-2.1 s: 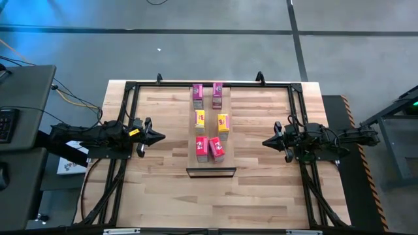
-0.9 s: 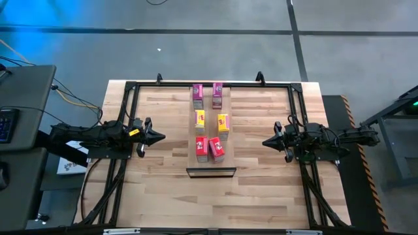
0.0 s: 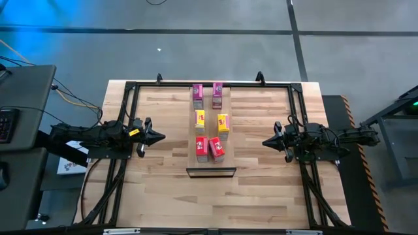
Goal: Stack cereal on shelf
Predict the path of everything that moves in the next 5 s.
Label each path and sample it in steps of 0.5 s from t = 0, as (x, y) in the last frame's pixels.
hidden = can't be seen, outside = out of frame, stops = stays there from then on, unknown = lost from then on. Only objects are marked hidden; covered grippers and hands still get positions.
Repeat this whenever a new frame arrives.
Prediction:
black chair: hidden hidden hidden hidden (406, 221) (390, 197) (387, 187) stops

